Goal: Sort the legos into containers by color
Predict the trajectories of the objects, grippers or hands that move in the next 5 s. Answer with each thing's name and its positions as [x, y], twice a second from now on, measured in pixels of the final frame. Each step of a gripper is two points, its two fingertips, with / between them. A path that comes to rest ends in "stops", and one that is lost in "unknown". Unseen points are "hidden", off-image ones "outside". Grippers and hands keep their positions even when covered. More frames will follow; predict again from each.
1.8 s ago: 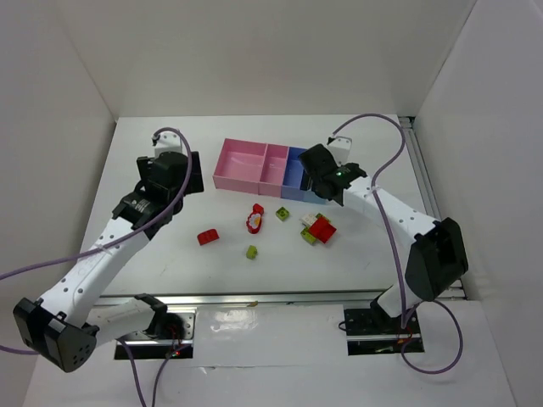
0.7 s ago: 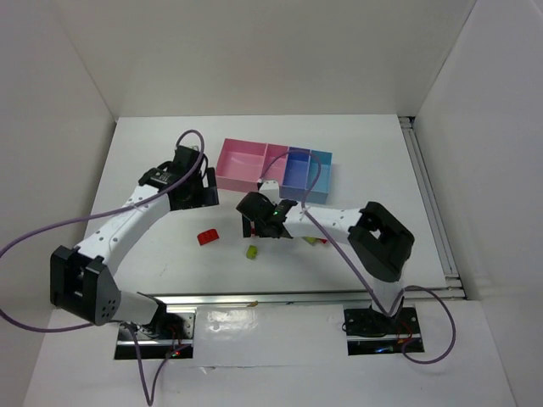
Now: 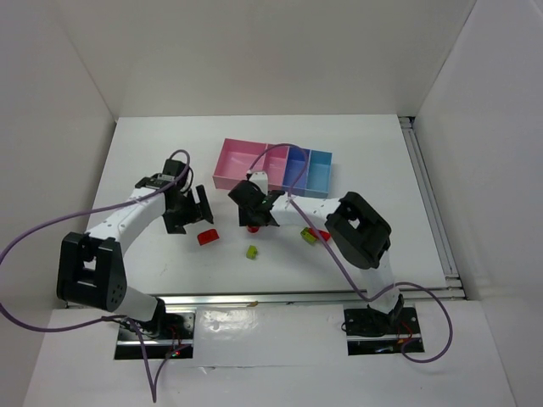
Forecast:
red oval lego with flower print: [254, 222] [258, 206] [276, 182] [282, 175] [268, 164] [251, 160] [243, 160] stops
flat red rectangular lego: [208, 237] [208, 237] [209, 238] [212, 241] [218, 216] [219, 186] [225, 169] [234, 173] stops
robot's left gripper: [186, 231]/[211, 222] [189, 240]/[215, 232] [200, 232]/[224, 228] [205, 245]/[229, 242] [213, 234]/[222, 233] [207, 192]/[215, 189] [224, 163]/[232, 161] [223, 160]/[240, 154] [200, 167]/[220, 161] [195, 177]/[215, 171] [190, 191]/[214, 185]
robot's right gripper: [246, 220]/[261, 219] [249, 201]/[265, 200] [275, 172]/[290, 174] [277, 169]/[292, 171] [268, 163]/[283, 164] [238, 155]/[262, 155] [276, 164]/[300, 165] [258, 202]/[280, 196] [254, 211]/[272, 204] [253, 215]/[263, 210] [248, 189]/[255, 187]

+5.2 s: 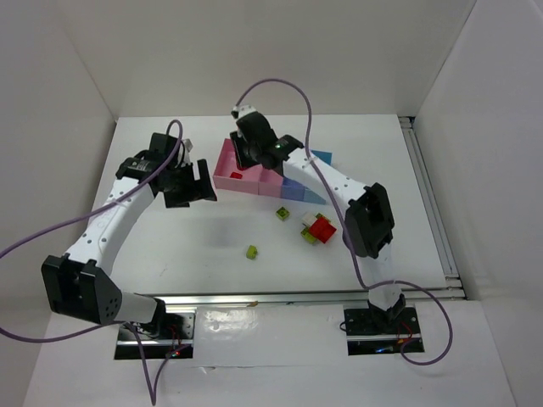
small lime green lego: [251, 252] [251, 252] [251, 252] [251, 252] [253, 242] [263, 188] [265, 165] hidden hidden hidden [274, 181]
robot's left gripper: [190, 204]/[215, 198] [206, 233]/[228, 232] [234, 242]/[255, 245] [244, 247]/[260, 250] [249, 246]/[254, 247] [261, 185]/[267, 185] [263, 166]/[268, 165] [262, 162]/[280, 160] [227, 136]/[245, 131] [215, 141]/[233, 136] [209, 149]/[226, 143]
robot's right gripper: [239, 160]/[246, 158] [244, 152]/[261, 150] [286, 145]/[307, 146] [300, 155]/[322, 156] [301, 156]/[323, 158] [315, 158]/[336, 161] [304, 181]/[324, 182] [277, 206]/[295, 201] [272, 220]/[290, 213] [276, 212]/[284, 208] [267, 157]/[277, 155]

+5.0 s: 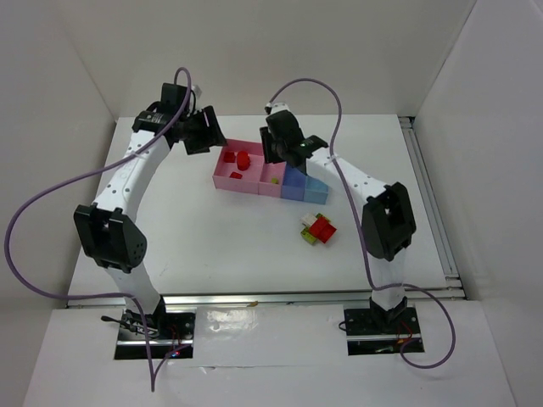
red, green and purple lego stack: [319, 227] [319, 227] [319, 227] [319, 227] [319, 227] [314, 225] [305, 228] [302, 228] hidden hidden [297, 225]
red lego brick: [327, 233] [327, 233] [327, 233] [327, 233] [327, 233] [321, 232] [306, 237] [302, 237] stops
lime green lego brick: [309, 236] [309, 236] [309, 236] [309, 236] [309, 236] [303, 231] hidden hidden hidden hidden [285, 224]
robot's left gripper: [209, 149]/[226, 143] [208, 152]/[225, 146] [221, 163]/[239, 160] [242, 174]/[259, 173] [247, 179]/[264, 178] [249, 182]/[266, 181] [250, 183]/[266, 182] [250, 183]/[266, 183] [251, 184]/[267, 183] [250, 185]/[266, 184] [250, 223]/[269, 223]
robot's right gripper: [267, 155]/[277, 153] [264, 164]/[285, 160] [303, 186]/[328, 184] [309, 223]/[334, 229] [311, 229]/[336, 235] [312, 220]/[337, 225] [291, 236]/[315, 233] [289, 236]/[314, 233] [290, 236]/[312, 235] [289, 235]/[308, 234] [294, 236]/[313, 234]

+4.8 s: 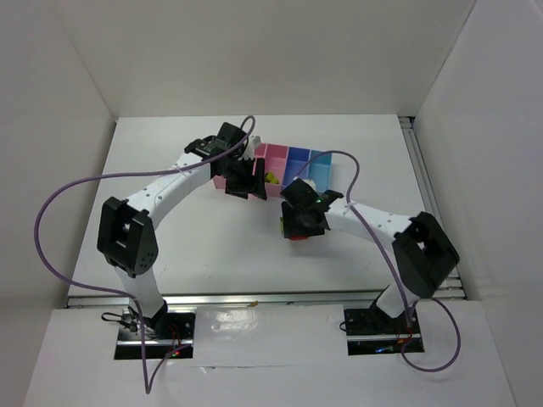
red, green and purple lego stack: [298, 226] [297, 225] [296, 224] [297, 228] [298, 237] stops
red lego brick: [299, 236] [299, 234] [299, 232] [299, 230] [300, 230] [284, 206] [262, 172] [242, 165] [232, 170] stops
robot's left gripper: [248, 197]/[265, 198] [262, 230]/[277, 228] [275, 225]/[284, 223] [279, 225]/[284, 224] [279, 228]/[286, 226] [277, 229]/[284, 227] [206, 171]/[218, 166] [186, 188]/[200, 182] [187, 188]/[201, 182] [212, 190]/[226, 186] [219, 193]/[233, 190]
robot's right gripper: [289, 235]/[309, 234] [292, 235]/[311, 234] [290, 235]/[309, 233] [290, 233]/[308, 232] [288, 232]/[307, 231] [290, 229]/[309, 227] [269, 180]/[289, 179] [227, 156]/[249, 154] [277, 184]/[294, 183] [294, 222]/[318, 224] [292, 221]/[310, 225]

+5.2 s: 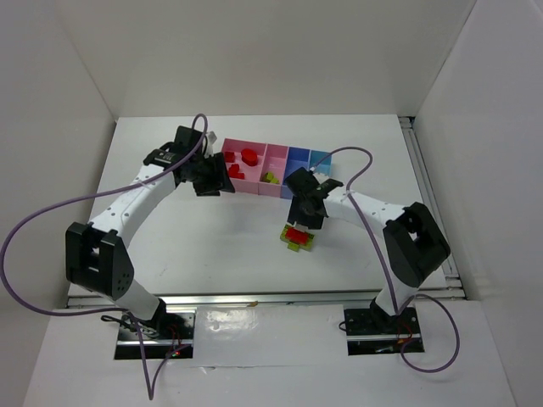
red, green and purple lego stack: [299, 238] [298, 232] [294, 221] [294, 218] [295, 218] [295, 218] [293, 210] [316, 206] stops
lime green lego brick: [286, 233] [286, 229] [281, 217] [283, 213] [284, 213] [281, 215] [270, 215] [255, 163] [270, 153] [275, 162] [273, 162]
white lego brick: [301, 226] [299, 220] [295, 209] [295, 205] [295, 205] [296, 206] [294, 198] [319, 195] stops
robot's left gripper: [220, 193]/[234, 190] [245, 204]/[262, 203] [270, 219]/[281, 220] [271, 219]/[282, 220] [280, 221]/[284, 221] [278, 224]/[281, 223] [268, 221]/[271, 220] [252, 174]/[257, 173] [271, 158]/[275, 157] [263, 162]/[281, 158] [280, 197]/[294, 196]
robot's right gripper: [294, 223]/[309, 226] [294, 217]/[304, 218] [290, 205]/[299, 206] [290, 201]/[299, 202] [290, 202]/[299, 202] [290, 205]/[299, 206] [290, 194]/[299, 195] [316, 192]/[325, 194] stops

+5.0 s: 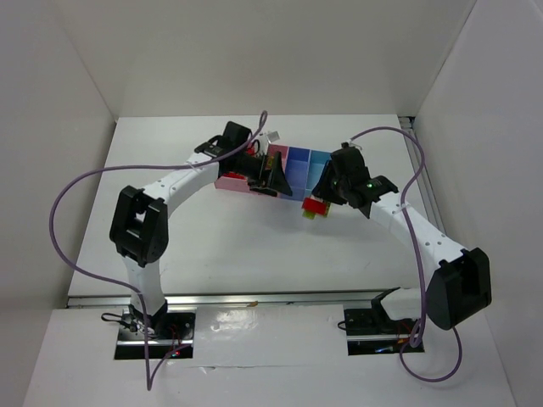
red, green and purple lego stack: [315, 207] [312, 209] [311, 209] [311, 209] [312, 208] [304, 210] [288, 217] [264, 210] [257, 205] [257, 203] [263, 202]
white lego brick: [318, 196] [316, 198] [315, 198] [315, 198] [316, 197] [319, 190] [316, 167] [306, 164] [299, 170] [299, 175] hidden
robot's left gripper: [278, 195]/[292, 194] [300, 204]/[310, 206] [300, 203]/[310, 206] [301, 207]/[309, 208] [304, 207]/[307, 208] [295, 209]/[298, 209] [279, 219]/[283, 218] [251, 210]/[255, 209] [246, 208]/[250, 207] [248, 203]/[252, 202] [253, 203]/[256, 202]
robot's right gripper: [315, 191]/[324, 194] [312, 193]/[320, 196] [311, 194]/[319, 198] [312, 193]/[320, 196] [312, 192]/[321, 196] [318, 188]/[326, 192] [313, 160]/[322, 163] [301, 161]/[309, 163] [290, 160]/[308, 165] [299, 167]/[309, 169] [272, 190]/[287, 193]

